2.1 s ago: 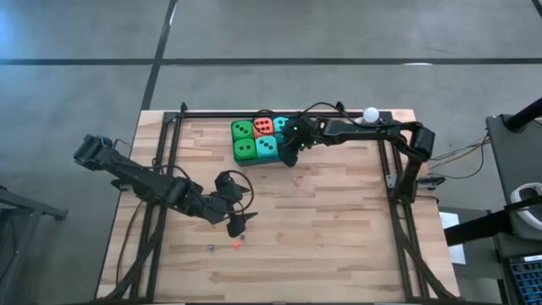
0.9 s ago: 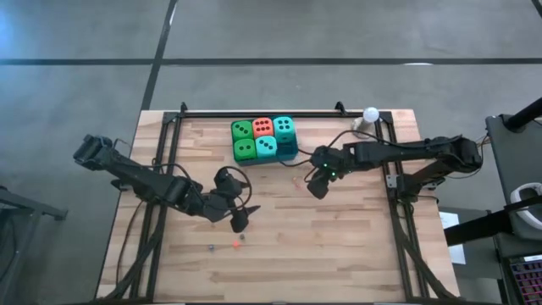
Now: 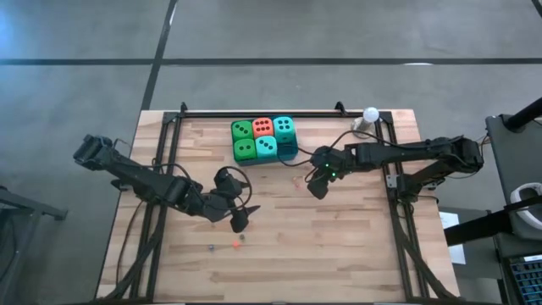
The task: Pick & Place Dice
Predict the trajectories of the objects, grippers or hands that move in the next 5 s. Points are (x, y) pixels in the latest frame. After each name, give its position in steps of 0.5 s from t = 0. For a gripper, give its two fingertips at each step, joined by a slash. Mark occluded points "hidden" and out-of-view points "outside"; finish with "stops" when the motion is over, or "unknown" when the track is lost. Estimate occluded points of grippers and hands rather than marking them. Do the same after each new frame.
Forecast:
robot's right gripper: (309, 182)/(314, 175) (309, 182)/(314, 175) (309, 183)/(314, 176) (295, 189)/(301, 183) (292, 188)/(298, 182) (293, 187)/(298, 182) (295, 185)/(296, 184) (294, 183)/(296, 181) (284, 160)/(285, 158) (286, 140)/(288, 139) (286, 143)/(288, 140)

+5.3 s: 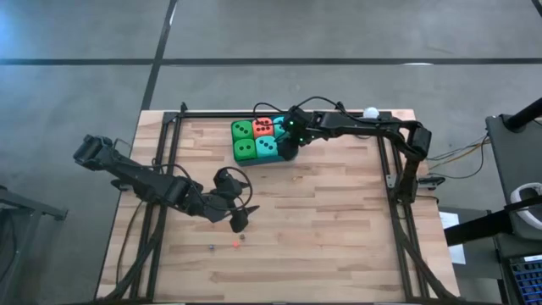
robot's right gripper: (284, 145)/(289, 140) (296, 162)/(299, 158) (296, 178)/(300, 174) (293, 179)/(297, 174) (292, 181)/(297, 175) (293, 182)/(297, 177) (295, 180)/(297, 178) (295, 179)/(296, 178) (292, 171)/(293, 170) (284, 153)/(285, 151) (286, 142)/(287, 141)

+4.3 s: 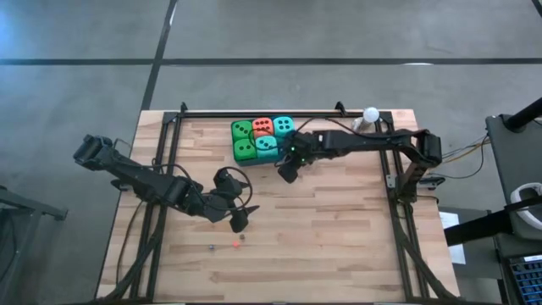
robot's left gripper: (250, 186)/(259, 206) (250, 186)/(259, 206) (250, 186)/(259, 206) (250, 186)/(259, 206) (250, 186)/(259, 206) (250, 186)/(259, 206) (250, 186)/(259, 206) (250, 186)/(260, 207) (246, 211)/(250, 233) (242, 220)/(248, 239) (240, 213)/(248, 231)
robot's right gripper: (286, 162)/(287, 161) (286, 142)/(287, 141) (285, 143)/(287, 141) (284, 144)/(289, 139) (283, 145)/(290, 139) (287, 141)/(294, 135) (296, 167)/(299, 157) (304, 193)/(304, 182) (306, 201)/(305, 189) stops

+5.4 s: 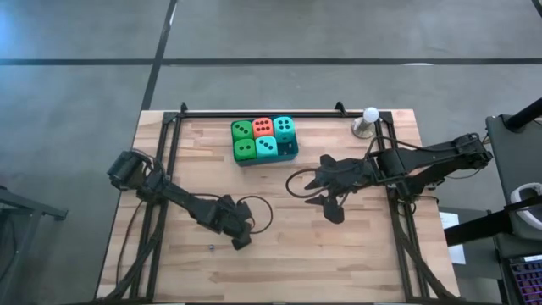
robot's left gripper: (238, 214)/(247, 232) (239, 214)/(246, 231) (241, 220)/(244, 225) (243, 222)/(244, 224) (260, 195)/(261, 197) (273, 150)/(275, 151) (281, 143)/(284, 145) (276, 140)/(284, 143) (274, 138)/(281, 144) (274, 141)/(281, 146) (273, 136)/(280, 142)

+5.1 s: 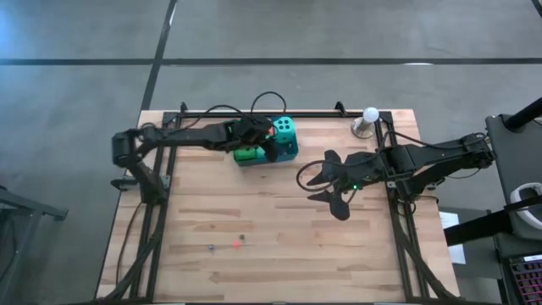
robot's left gripper: (271, 134)/(278, 140) (254, 174)/(258, 182) (243, 230)/(244, 241) (241, 233)/(242, 243) (241, 232)/(243, 242) (242, 236)/(242, 238) (251, 217)/(252, 219) (262, 157)/(264, 158) (276, 146)/(278, 148) (279, 143)/(282, 145) (272, 142)/(279, 146)

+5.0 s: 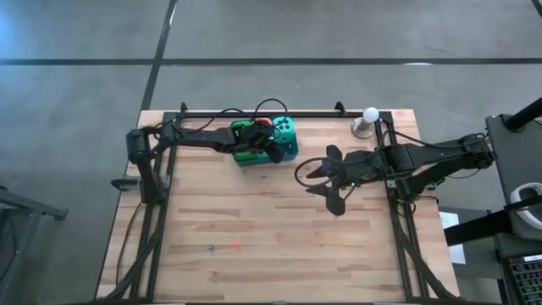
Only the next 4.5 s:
robot's left gripper: (272, 142)/(279, 146) (279, 134)/(284, 141) (271, 143)/(275, 149) (278, 135)/(283, 143) (268, 143)/(272, 151) (253, 210)/(253, 222) (240, 237)/(242, 248) (237, 240)/(239, 250) stops

